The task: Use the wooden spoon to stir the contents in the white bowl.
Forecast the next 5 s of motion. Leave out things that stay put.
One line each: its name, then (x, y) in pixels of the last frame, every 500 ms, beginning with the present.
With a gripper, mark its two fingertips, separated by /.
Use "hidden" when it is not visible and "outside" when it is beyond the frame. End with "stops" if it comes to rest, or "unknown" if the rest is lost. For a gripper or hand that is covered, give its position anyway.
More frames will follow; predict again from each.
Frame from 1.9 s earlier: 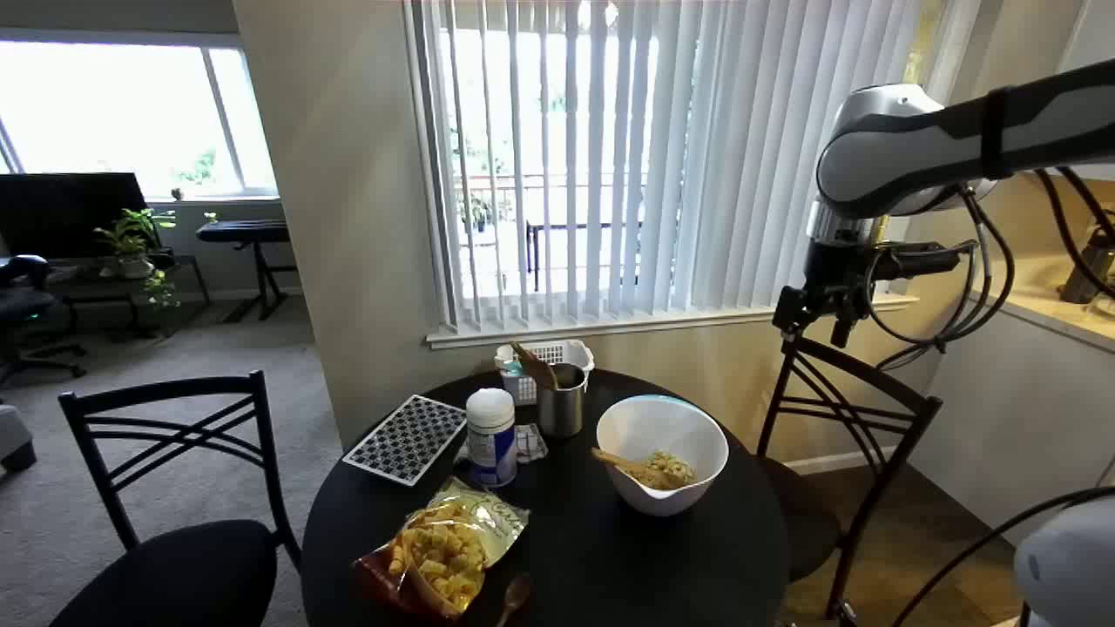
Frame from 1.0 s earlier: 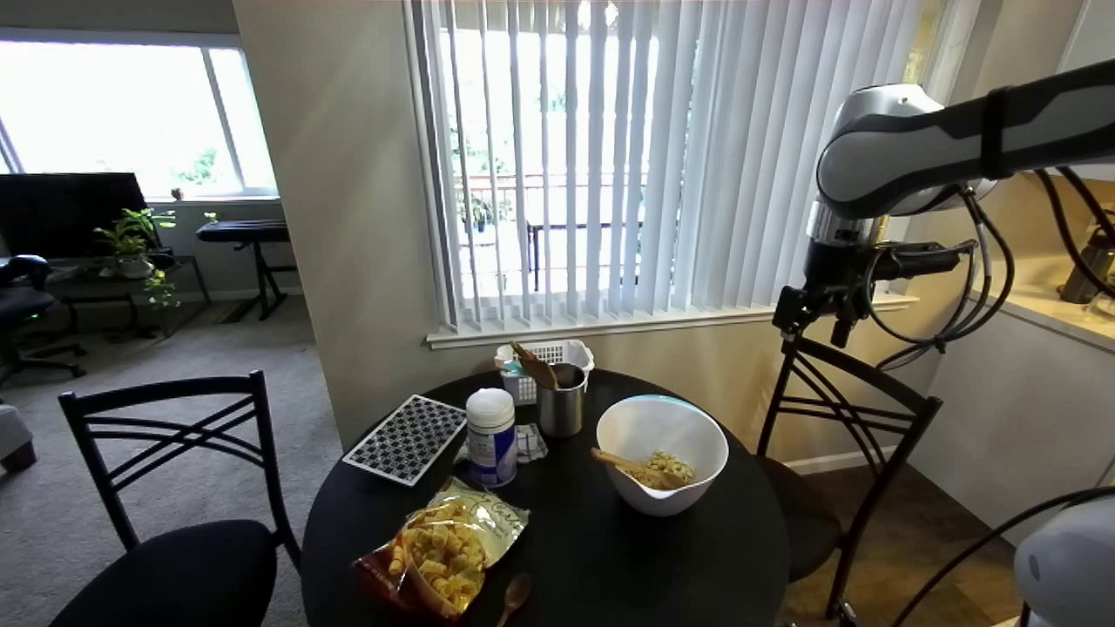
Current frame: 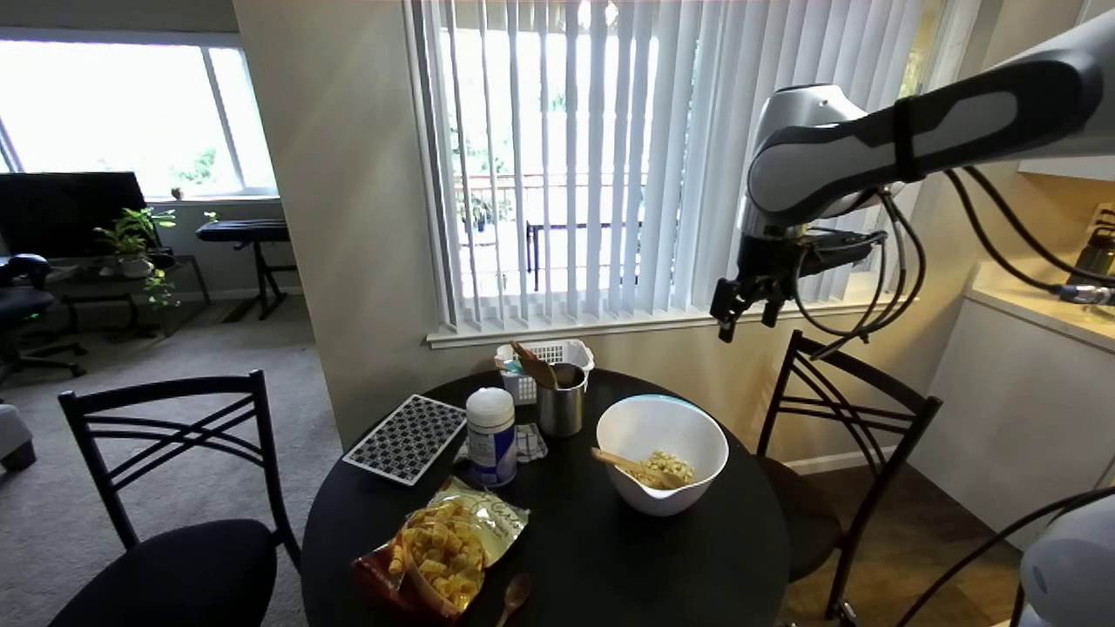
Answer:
gripper: (768, 326)/(728, 340) (697, 335)/(662, 355) (669, 362)/(633, 384) (651, 376)/(616, 396) (647, 375)/(612, 397) (602, 400)/(566, 428) (616, 420)/(584, 449) (610, 436)/(579, 467) (615, 434)/(583, 463) (620, 449)/(589, 477) (611, 436)/(580, 462)

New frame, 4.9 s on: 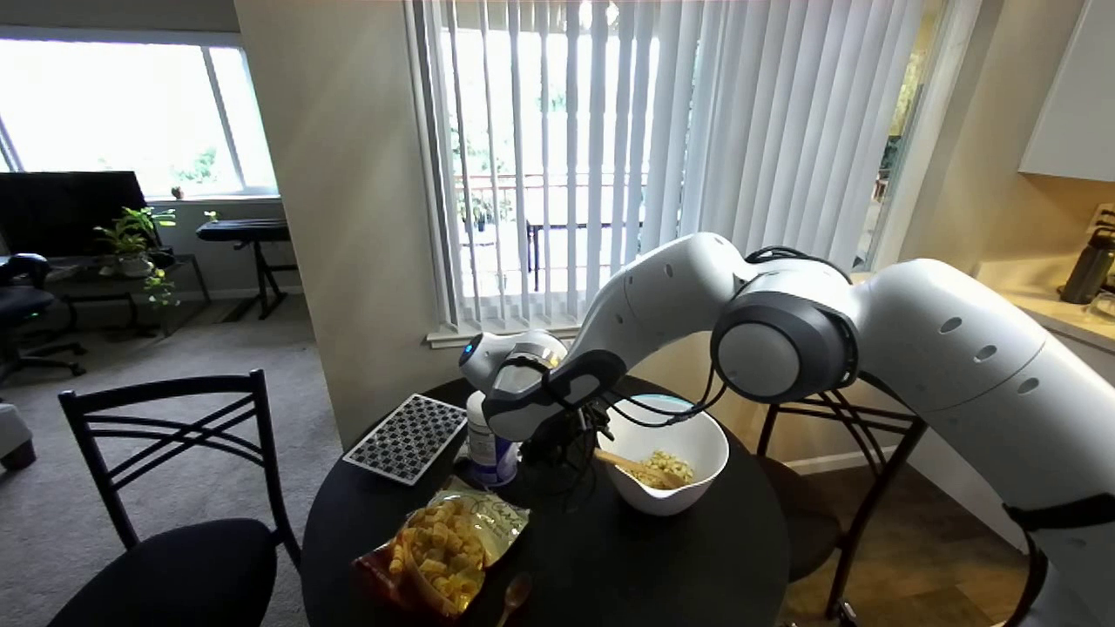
wooden spoon: (634, 470) (634, 470) (634, 470) (634, 470) (634, 470) (632, 463) (629, 452) (613, 444) (618, 438) stops
gripper: (611, 438)/(580, 464) (612, 434)/(581, 461) (613, 437)/(583, 467) (616, 440)/(589, 470) (616, 446)/(603, 462) (609, 444)/(606, 448) (606, 423)/(603, 427) (594, 414)/(590, 416) (607, 404)/(602, 406) (610, 396)/(604, 398) (614, 394)/(609, 395)

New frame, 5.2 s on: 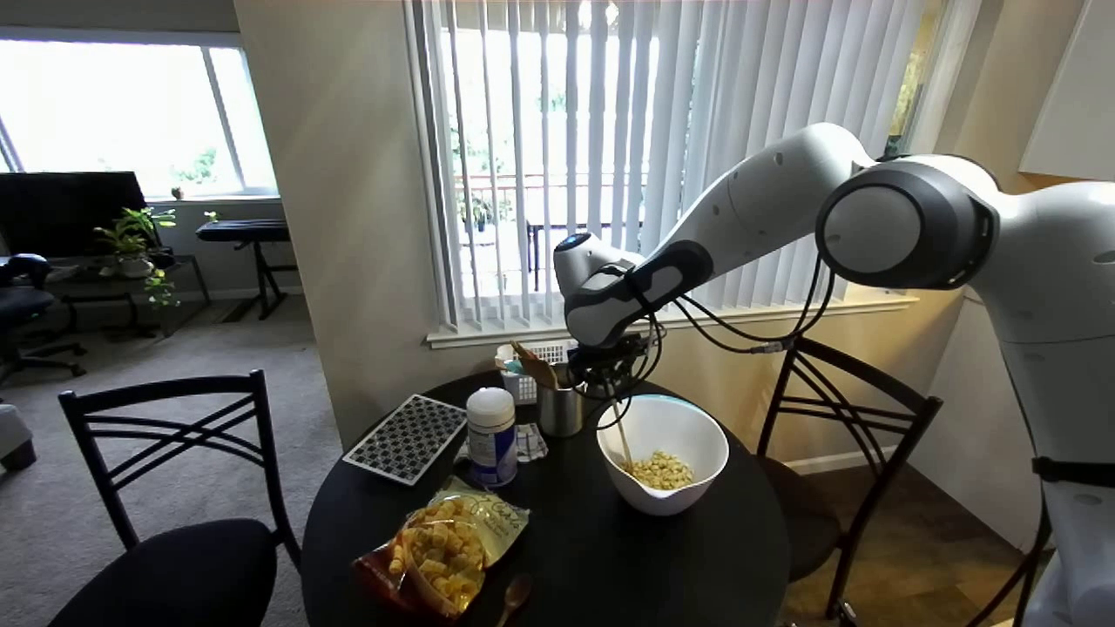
wooden spoon: (624, 435) (643, 431) (663, 433) (666, 439) (665, 444) (646, 446) (626, 444) (620, 441) (613, 439) (618, 432) (632, 427)
pale yellow food pieces: (662, 472) (670, 472) (674, 472) (667, 475) (660, 477) (656, 478) (644, 479) stops
gripper: (615, 392)/(610, 393) (635, 385)/(630, 387) (655, 393)/(650, 394) (670, 400)/(665, 401) (663, 409)/(658, 411) (647, 412)/(642, 414) (623, 411)/(618, 413) (610, 405)/(605, 407) (607, 398)/(602, 399) (611, 389)/(606, 390) (626, 379)/(621, 381)

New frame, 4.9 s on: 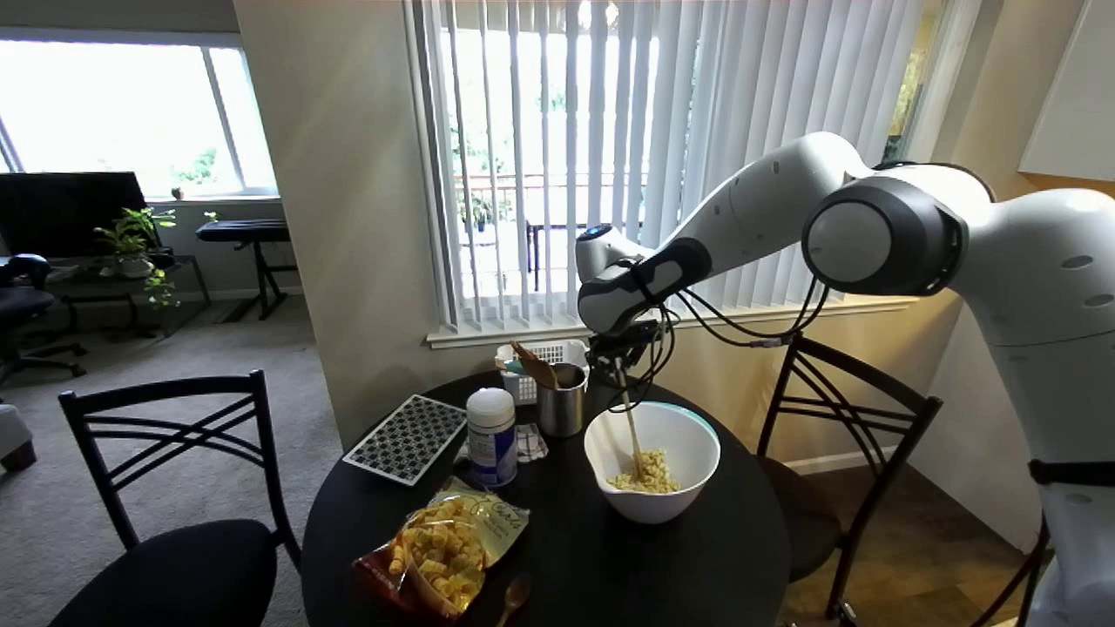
wooden spoon: (631, 427) (644, 431) (658, 436) (661, 445) (632, 449) (608, 446) (617, 439) (640, 433) (647, 443) (636, 448) (613, 448)
gripper: (625, 380)/(620, 381) (635, 383)/(630, 384) (655, 391)/(650, 392) (659, 401)/(654, 402) (628, 410)/(623, 411) (604, 407)/(598, 408) (607, 387)/(602, 388) (634, 389)/(629, 390) (639, 401)/(633, 402) (631, 409)/(625, 410) (612, 413)/(606, 414)

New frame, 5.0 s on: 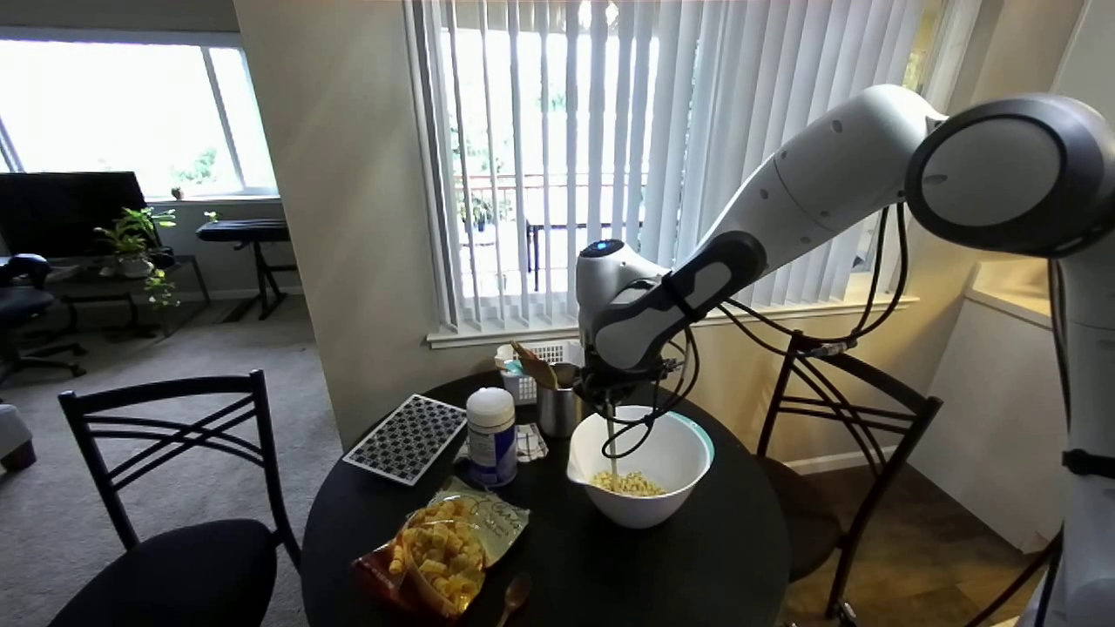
wooden spoon: (613, 448) (610, 441) (621, 439) (642, 441) (650, 442) (655, 453) (625, 453) (610, 451) (589, 444) (591, 440) (603, 435)
gripper: (612, 413)/(606, 414) (609, 405)/(604, 406) (618, 395)/(613, 396) (636, 395)/(630, 396) (640, 394)/(635, 395) (647, 411)/(642, 413) (625, 417)/(619, 418) (610, 411)/(605, 412) (590, 405)/(584, 407) (587, 401)/(582, 403) (601, 396)/(596, 397)

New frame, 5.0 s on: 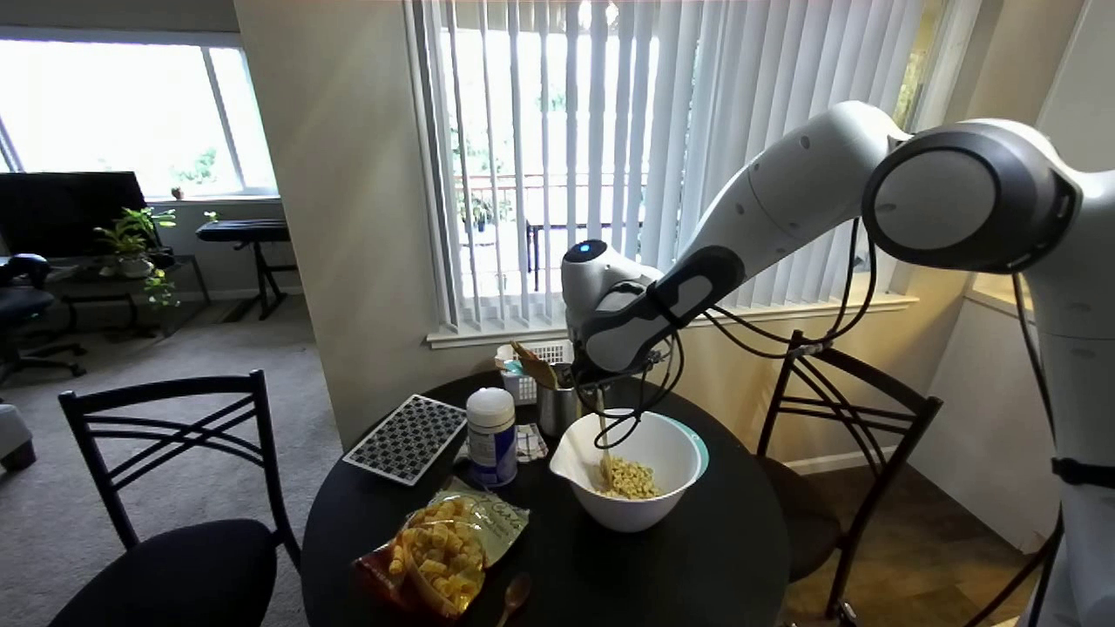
wooden spoon: (603, 435) (628, 438) (638, 448) (630, 449) (620, 450) (610, 450) (599, 451) (600, 451) (602, 450) (605, 450) (617, 455)
gripper: (601, 396)/(596, 397) (623, 403)/(618, 404) (630, 408)/(625, 409) (628, 416)/(622, 417) (615, 418)/(610, 419) (594, 417)/(589, 418) (594, 412)/(588, 413) (602, 407)/(596, 407) (604, 406)/(598, 406) (614, 412)/(603, 411) (639, 423)/(607, 422)

